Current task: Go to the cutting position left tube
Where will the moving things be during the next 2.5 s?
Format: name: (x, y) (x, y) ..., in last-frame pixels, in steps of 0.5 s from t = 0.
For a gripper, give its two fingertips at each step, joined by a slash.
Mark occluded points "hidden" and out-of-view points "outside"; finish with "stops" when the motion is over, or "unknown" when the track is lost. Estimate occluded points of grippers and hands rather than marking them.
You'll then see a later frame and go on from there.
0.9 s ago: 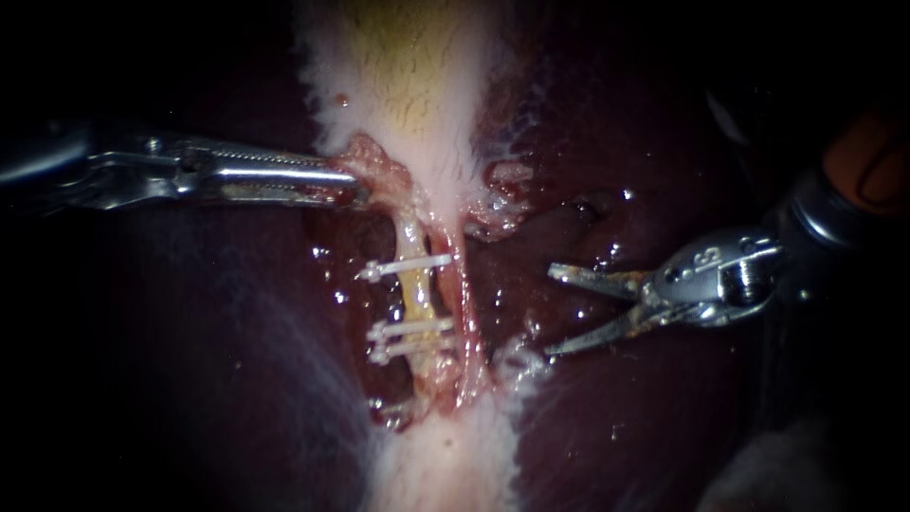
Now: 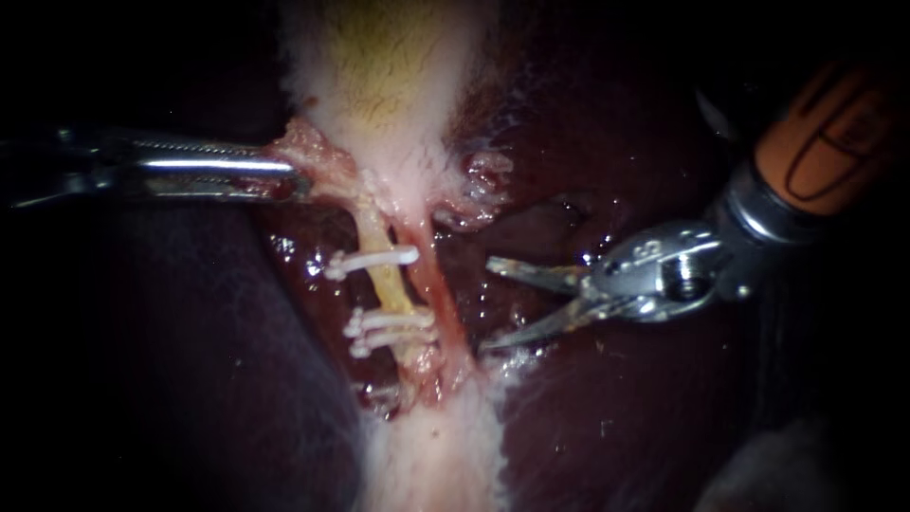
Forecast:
yellow tube with white clips: (387, 289) (388, 291) (385, 292) (381, 294) (364, 293) (350, 293)
right gripper: (488, 263)/(481, 348) (429, 276)/(421, 355) (384, 283)/(381, 358) (350, 285)/(355, 360) (310, 287)/(312, 357) (282, 287)/(281, 356)

